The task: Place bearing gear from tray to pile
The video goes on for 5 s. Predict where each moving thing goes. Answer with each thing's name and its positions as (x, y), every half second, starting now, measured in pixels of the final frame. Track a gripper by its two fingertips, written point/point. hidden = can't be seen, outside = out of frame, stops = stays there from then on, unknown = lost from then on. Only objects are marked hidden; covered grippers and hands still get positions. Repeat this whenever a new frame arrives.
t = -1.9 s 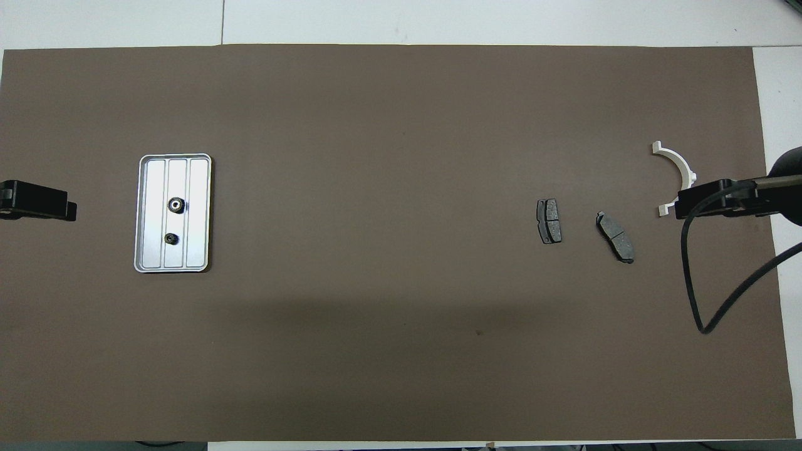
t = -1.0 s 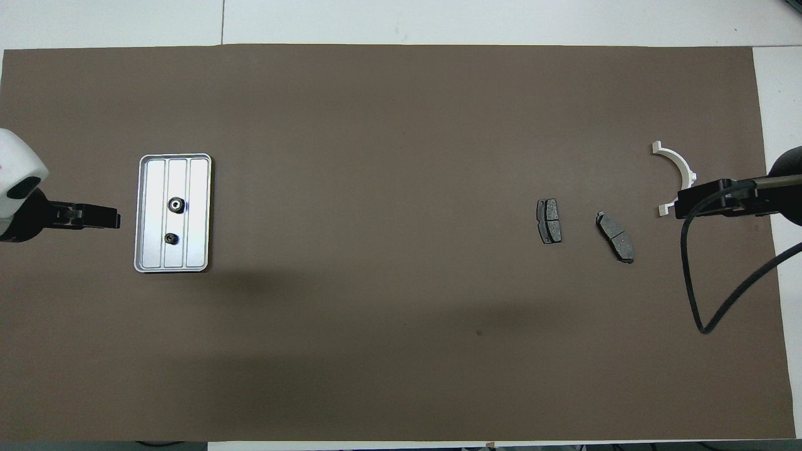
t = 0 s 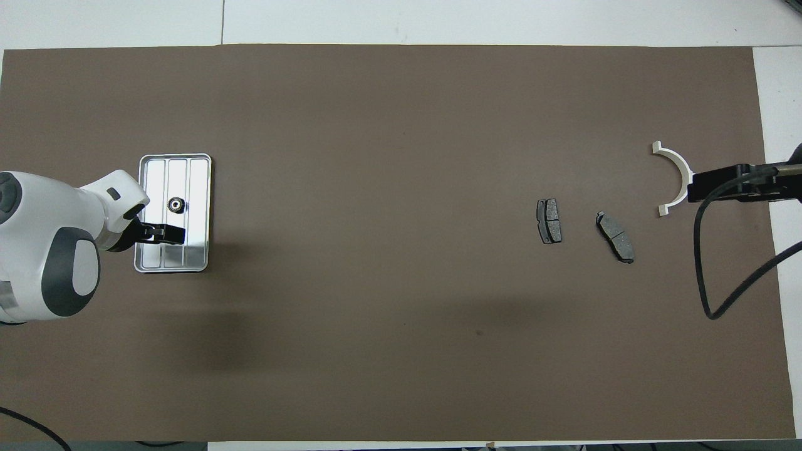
small black bearing gear: (172, 238) (172, 238) (172, 238) (173, 216) (175, 194) (348, 205) hidden hidden hidden (375, 234) (375, 234)
robot's left gripper: (175, 235)/(130, 233) (185, 237)/(141, 235) (183, 239)/(151, 238) (172, 235)/(160, 234) (191, 190)/(178, 191) (347, 222)/(334, 225) (372, 226)/(362, 229) (379, 232)/(369, 235) (384, 227)/(359, 235) (339, 195)/(304, 202) (144, 159)/(103, 162)
robot's right gripper: (770, 192)/(694, 193) (770, 192)/(695, 193) (783, 191)/(706, 190) (782, 191)/(706, 190) (783, 191)/(707, 190) (782, 192)/(706, 191) (778, 201)/(702, 200) (774, 211)/(699, 211) (770, 208)/(695, 208) (735, 227)/(665, 227) (604, 233)/(544, 222)

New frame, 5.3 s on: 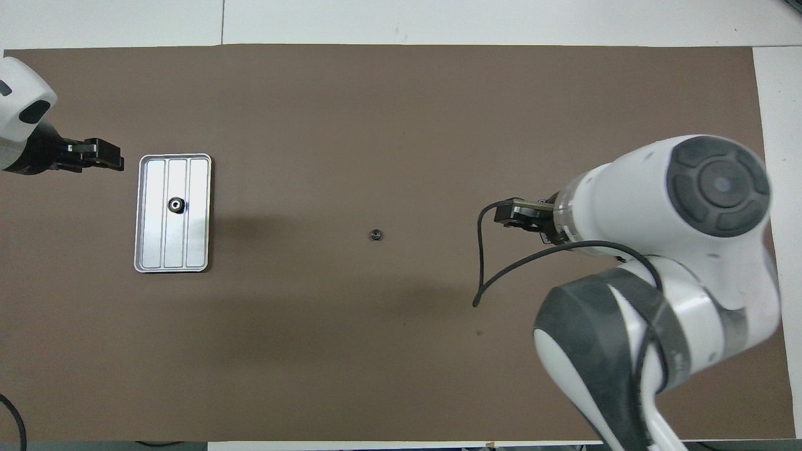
larger bearing gear with silver centre: (177, 204) (177, 204) (177, 204) (177, 204) (177, 204) (173, 201) (152, 188) (152, 181) (247, 187) hidden hidden
robot's left gripper: (110, 158)/(70, 159) (149, 176)/(115, 176) (178, 188)/(146, 188) (186, 199)/(155, 198) (188, 205)/(157, 204) (181, 203)/(165, 203) (147, 181)/(129, 181) (138, 181)/(120, 181) (211, 180)/(193, 182) (384, 224)/(367, 228) (410, 243)/(395, 246)
robot's right gripper: (521, 237)/(468, 221) (431, 244)/(388, 222) (397, 242)/(360, 220) (394, 233)/(357, 210) (396, 243)/(360, 221) (392, 240)/(365, 224) (383, 235)/(374, 229) (393, 234)/(384, 229) (511, 179)/(498, 177) (627, 148)/(613, 149) (616, 148)/(604, 149)

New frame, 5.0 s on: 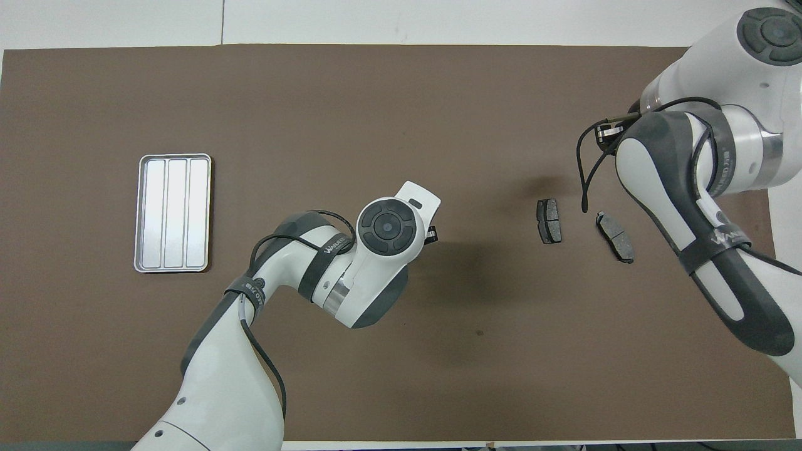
robot's left gripper: (411, 243)/(395, 247) (413, 245)/(398, 249) (415, 241)/(390, 247) (376, 194)/(327, 210) (93, 136)/(19, 150) (34, 173)/outside (53, 184)/outside (49, 177)/outside (56, 179)/outside (57, 197)/outside (48, 194)/outside
robot's right gripper: (615, 148)/(603, 149) (611, 147)/(601, 149) (606, 148)/(595, 150) (615, 147)/(587, 150) (620, 138)/(575, 147) (543, 171)/(492, 168) (450, 226)/(405, 209) (416, 256)/(375, 240) (424, 250)/(384, 234) (426, 252)/(390, 237) (416, 247)/(401, 241)

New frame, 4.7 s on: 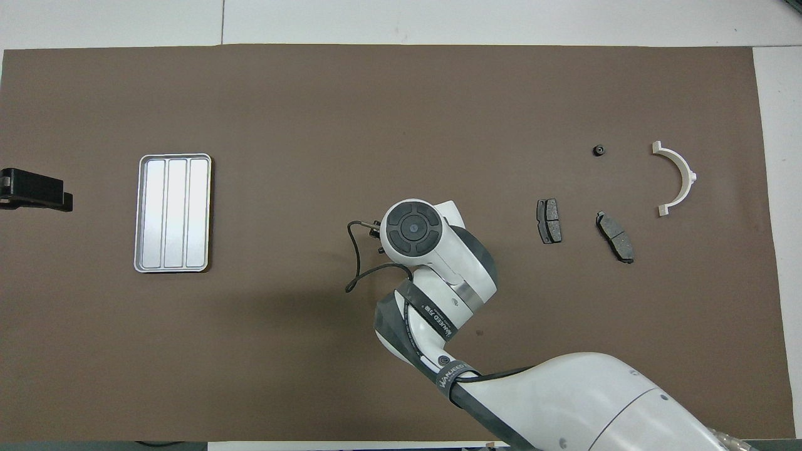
robot's right gripper: (424, 251)/(393, 238) (416, 247)/(401, 241) (455, 212)/(438, 207) (557, 158)/(540, 158) (558, 157)/(542, 158) (560, 156)/(544, 158) (566, 155)/(540, 157) (578, 148)/(536, 151) (600, 143)/(555, 145) (609, 138)/(563, 140) (639, 135)/(589, 135)

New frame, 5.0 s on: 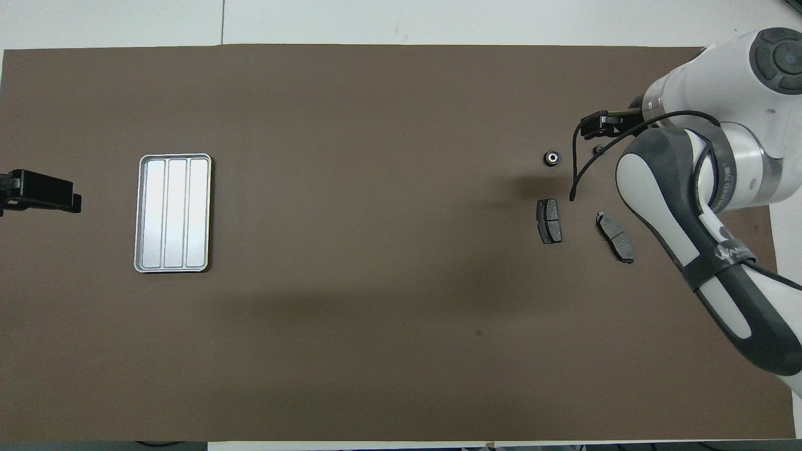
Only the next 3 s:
robot's right gripper: (640, 136)/(590, 135) (697, 169)/(634, 166) (738, 209)/(666, 205) (759, 224)/(684, 218) (776, 216)/(698, 210) (774, 216)/(696, 210) (762, 215)/(684, 211)

